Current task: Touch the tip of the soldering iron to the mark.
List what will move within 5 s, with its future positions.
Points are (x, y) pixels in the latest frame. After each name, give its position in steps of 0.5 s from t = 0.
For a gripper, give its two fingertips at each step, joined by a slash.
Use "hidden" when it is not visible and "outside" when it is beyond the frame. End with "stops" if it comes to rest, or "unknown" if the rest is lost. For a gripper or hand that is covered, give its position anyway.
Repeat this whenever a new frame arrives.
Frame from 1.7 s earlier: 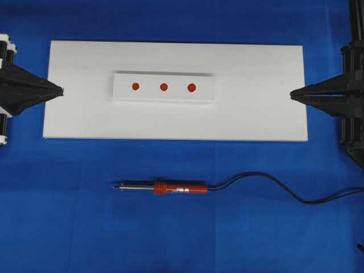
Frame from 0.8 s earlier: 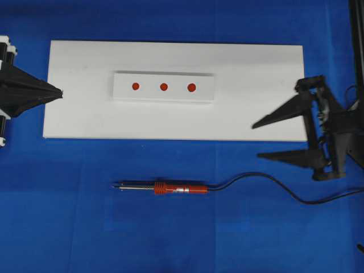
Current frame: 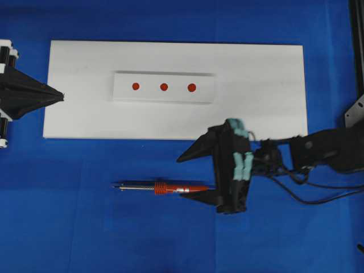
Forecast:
red-handled soldering iron: (162, 188) (162, 188) (162, 186) (162, 183) (162, 189) (167, 183) (167, 146) (172, 112) (177, 79) (191, 82) (191, 81)
robot's right gripper: (185, 197)/(184, 159) (170, 209)/(174, 175) (172, 196)/(173, 184) (173, 186)/(174, 181) (173, 192)/(174, 187) (181, 186)/(181, 181) (180, 150)/(181, 144) (184, 93)/(185, 88) (188, 82)/(189, 77) (202, 86)/(203, 81) (202, 86)/(203, 81)

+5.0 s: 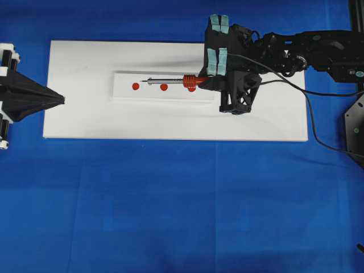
red-handled soldering iron: (191, 81) (189, 80) (185, 81) (181, 86) (182, 87) (182, 88) (182, 88) (182, 87) (181, 84) (181, 77) (193, 75)
robot's right gripper: (202, 86)/(203, 81) (202, 85)/(203, 80) (195, 86)/(196, 81) (192, 90)/(193, 86) (192, 91)/(193, 87) (192, 91)/(193, 87) (192, 92)/(193, 87) (192, 92)/(193, 87) (192, 91)/(193, 87) (194, 80)/(194, 74) (200, 80)/(201, 75)

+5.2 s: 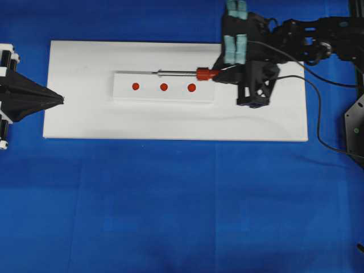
red-handled soldering iron: (204, 74) (222, 77) (221, 78) (220, 78) (212, 83) (209, 89) (209, 89) (209, 89) (209, 89) (209, 87) (216, 81)
robot's right gripper: (214, 79)/(215, 74) (234, 82)/(235, 77) (233, 84)/(233, 79) (233, 83)/(233, 78) (224, 88)/(225, 83) (219, 93)/(220, 89) (219, 93)/(220, 89) (220, 94)/(221, 90) (220, 94)/(221, 89) (220, 93)/(221, 89) (223, 74)/(224, 69)

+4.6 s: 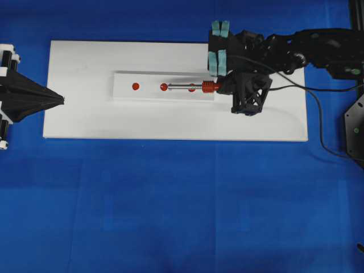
red-handled soldering iron: (209, 86) (218, 79) (227, 71) (245, 69) (253, 70) (251, 72) (250, 73) (243, 78) (240, 83) (238, 87) (238, 89)
robot's right gripper: (220, 91)/(221, 87) (225, 67)/(226, 62) (228, 67)/(229, 62) (258, 75)/(259, 70) (265, 77)/(266, 72) (265, 78)/(266, 72) (265, 77)/(265, 72) (255, 83)/(255, 79) (249, 93)/(250, 88) stops

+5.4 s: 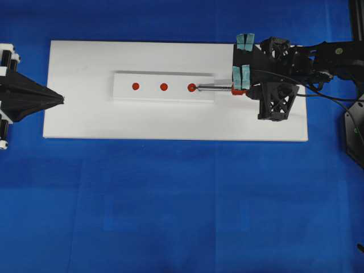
red-handled soldering iron: (238, 89) (238, 86) (240, 74) (242, 68) (239, 103) (233, 158) (210, 174) (175, 180) (154, 184) (149, 191) (148, 196)
robot's right gripper: (250, 95)/(250, 90) (251, 96)/(252, 91) (250, 83)/(251, 78) (253, 75)/(254, 70) (251, 107)/(251, 102) (250, 172)/(251, 166) (236, 184)/(236, 178) (180, 182)/(181, 177) (169, 185)/(170, 179) (161, 194)/(162, 189) (158, 200)/(158, 195)

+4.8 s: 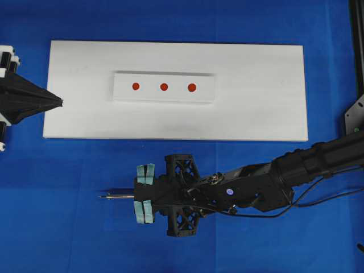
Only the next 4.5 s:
robot's right gripper: (158, 200)/(158, 195) (159, 202)/(160, 194) (159, 214)/(163, 180) (168, 208)/(173, 167) (166, 156)/(173, 117) (179, 107)/(190, 69) (249, 99)/(258, 58) (286, 114)/(290, 75) (290, 117)/(293, 79) (290, 117)/(293, 78)

